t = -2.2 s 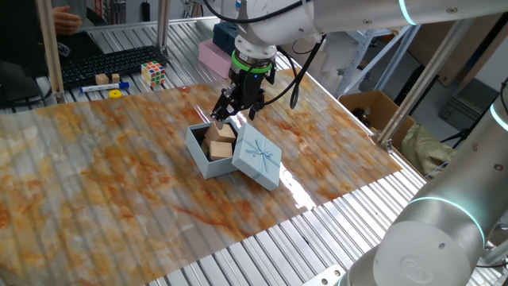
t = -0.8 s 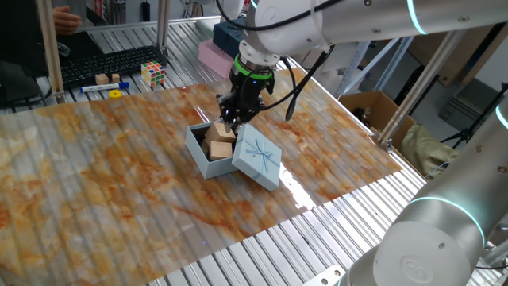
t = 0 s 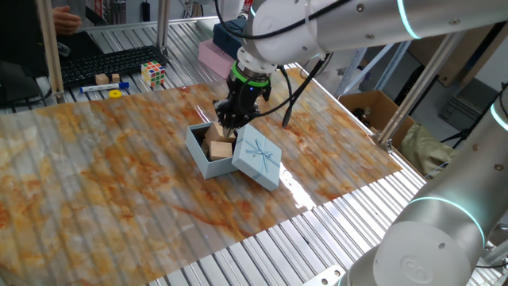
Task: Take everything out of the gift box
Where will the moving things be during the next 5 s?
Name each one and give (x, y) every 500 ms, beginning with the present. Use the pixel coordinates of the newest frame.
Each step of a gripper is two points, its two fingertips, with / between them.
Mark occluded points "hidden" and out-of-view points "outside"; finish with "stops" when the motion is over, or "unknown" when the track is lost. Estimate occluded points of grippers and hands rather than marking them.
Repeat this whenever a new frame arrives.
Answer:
gripper: (224, 136)/(224, 136) (221, 141)/(221, 141) (219, 143)/(220, 143) (212, 145)/(224, 145) (207, 147)/(227, 148) (207, 149)/(226, 150) (205, 149)/(230, 150) (205, 150)/(231, 151) (207, 151)/(230, 153) stops

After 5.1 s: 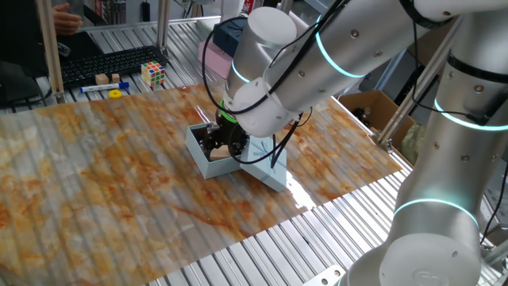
wooden cube: (220, 156) (220, 156) (220, 156) (219, 153) (218, 141) (217, 133) stops
gripper: (208, 154)/(228, 154) (208, 154)/(228, 154) (208, 154)/(228, 154) (207, 151)/(226, 152) (207, 131)/(228, 133) (205, 128)/(226, 130) stops

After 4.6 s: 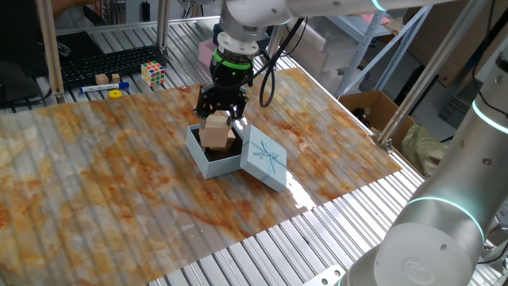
wooden cube: (215, 131) (215, 131) (214, 132) (211, 134) (199, 147) (192, 157) (191, 162) (192, 167) (192, 171) (191, 176) (193, 192)
gripper: (203, 128)/(224, 129) (203, 128)/(225, 130) (203, 128)/(224, 129) (197, 132)/(219, 133) (186, 142)/(208, 143) (179, 154)/(202, 155) (176, 166)/(199, 165) (178, 170)/(200, 169) stops

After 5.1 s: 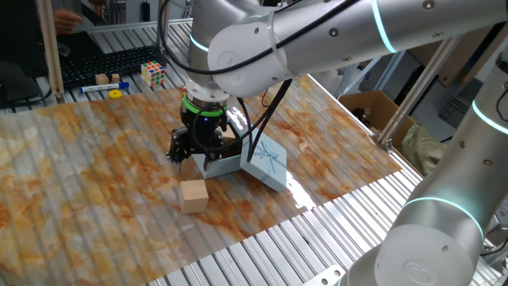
gripper: (178, 171)/(201, 170) (183, 169)/(199, 168) (200, 154)/(201, 154) (216, 140)/(216, 140) (221, 130)/(221, 130) (223, 125)/(223, 125) (223, 119)/(223, 119) (222, 117)/(222, 117) (219, 115)/(219, 115) (219, 112)/(219, 112) (218, 111)/(218, 111)

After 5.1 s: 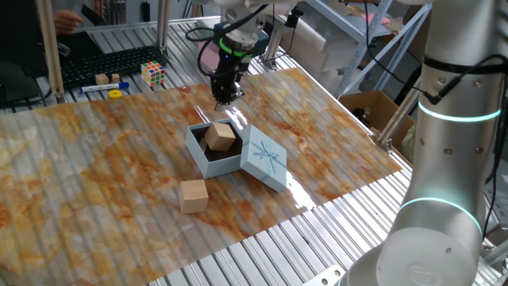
gripper: (218, 111)/(218, 111) (219, 111)/(219, 111) (219, 111)/(219, 111) (219, 111)/(219, 111) (219, 111)/(219, 111) (218, 111)/(218, 111) (218, 111)/(218, 111) (219, 112)/(219, 112) (214, 112)/(216, 114) (208, 109)/(219, 117) (207, 109)/(220, 117)

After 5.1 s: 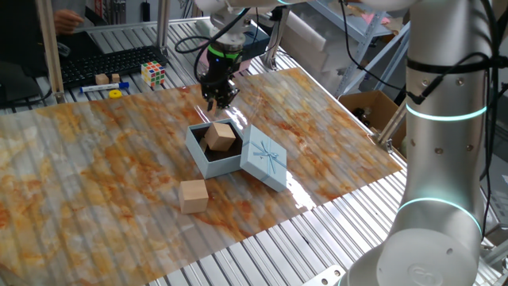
gripper: (208, 110)/(219, 117) (213, 113)/(214, 113) (214, 114)/(214, 114) (214, 113)/(221, 117) (220, 113)/(237, 127) (221, 113)/(242, 132) (222, 120)/(240, 135) (222, 123)/(239, 139) (219, 124)/(236, 139) (216, 122)/(232, 137) (214, 122)/(230, 138)

